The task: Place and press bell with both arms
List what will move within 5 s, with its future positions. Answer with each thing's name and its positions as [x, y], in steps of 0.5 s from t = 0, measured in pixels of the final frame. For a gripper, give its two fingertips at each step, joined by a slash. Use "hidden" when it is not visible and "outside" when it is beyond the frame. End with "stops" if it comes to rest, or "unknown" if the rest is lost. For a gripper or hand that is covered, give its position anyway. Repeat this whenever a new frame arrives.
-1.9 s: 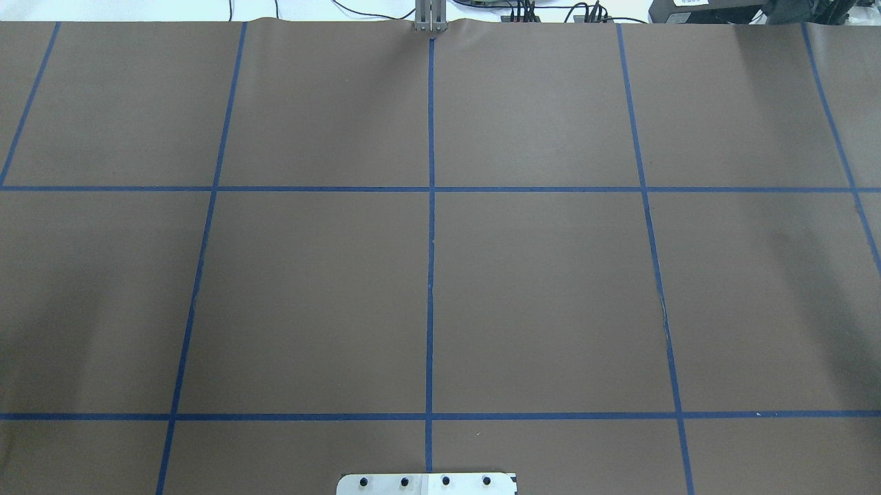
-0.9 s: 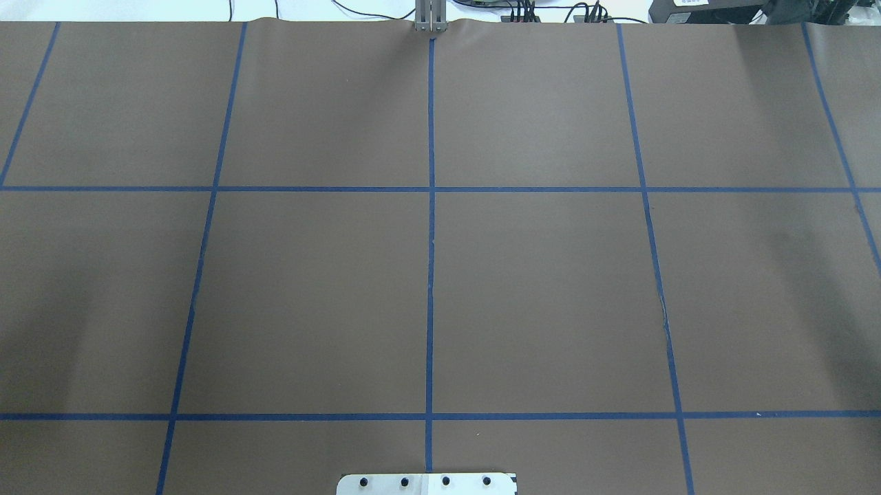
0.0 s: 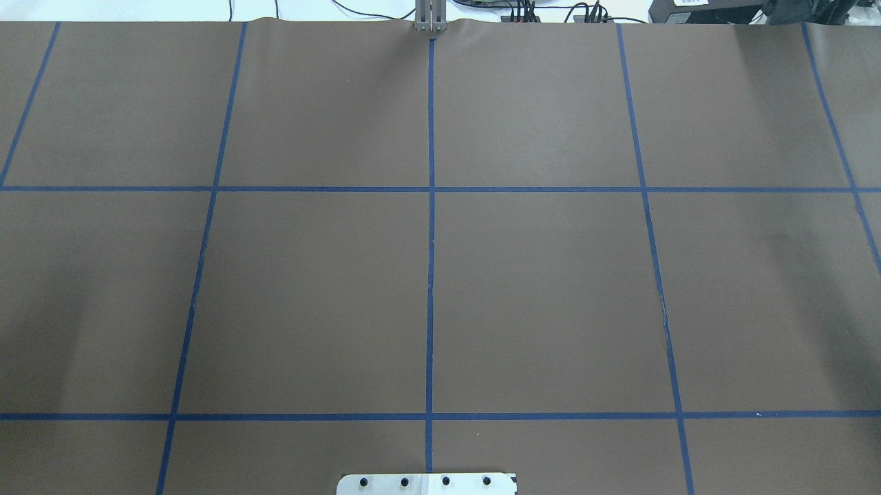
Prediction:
light blue bell: hidden hidden hidden hidden hidden [55, 360] [152, 275] [256, 230] [366, 223] [425, 243] [432, 256]
robot's left gripper: outside outside outside outside outside [34, 353]/[67, 359] [131, 262]/[168, 267] [247, 216]/[287, 219] [361, 212]/[400, 212] [410, 243]/[446, 242] [413, 257]/[448, 257]

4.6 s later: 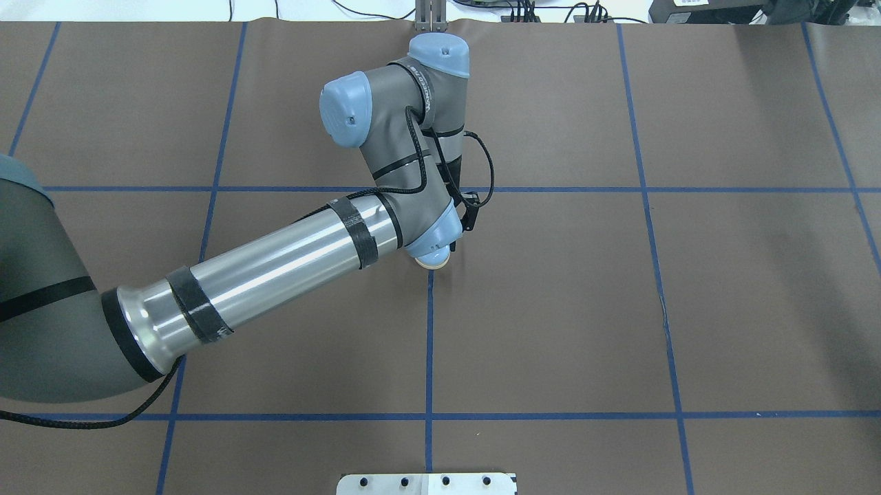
robot's left gripper: [412, 248]/[448, 248] [413, 258]/[448, 258] [413, 257]/[448, 257] [413, 257]/[448, 257] [413, 257]/[450, 257] [417, 240]/[462, 239] [370, 198]/[420, 193] [218, 206]/[268, 206] [97, 203]/[147, 207] [64, 200]/[115, 205] [63, 200]/[114, 205]
robot's right gripper: outside outside outside outside outside outside [836, 168]/[880, 146] [656, 172]/[705, 165] [498, 232]/[549, 236] [442, 264]/[448, 264] [433, 256]/[433, 256]

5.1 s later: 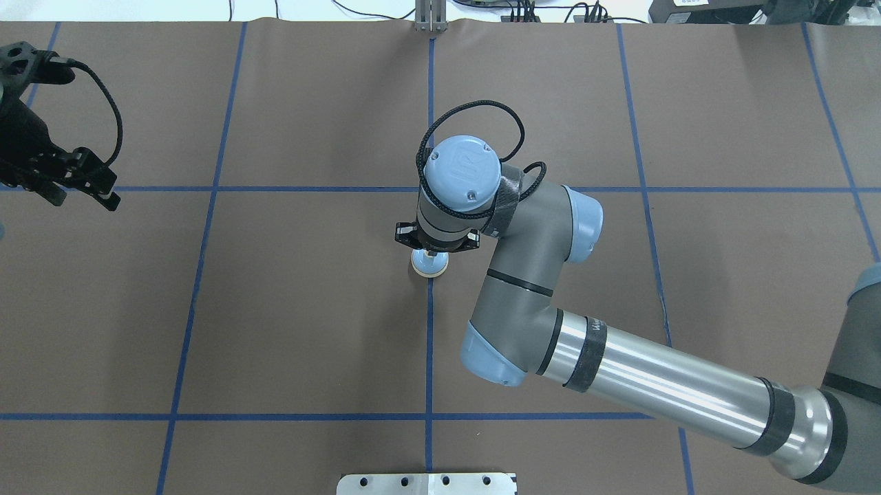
robot's left gripper: [63, 200]/[114, 205] [63, 202]/[114, 206] [63, 201]/[115, 207] [60, 200]/[112, 206] [13, 195]/[63, 205] outside outside outside outside outside outside
robot's right gripper: [433, 251]/[433, 251] [435, 247]/[435, 247] [434, 239]/[434, 239] [505, 222]/[505, 222] [673, 203]/[682, 202] [834, 198]/[880, 188] outside outside outside outside outside

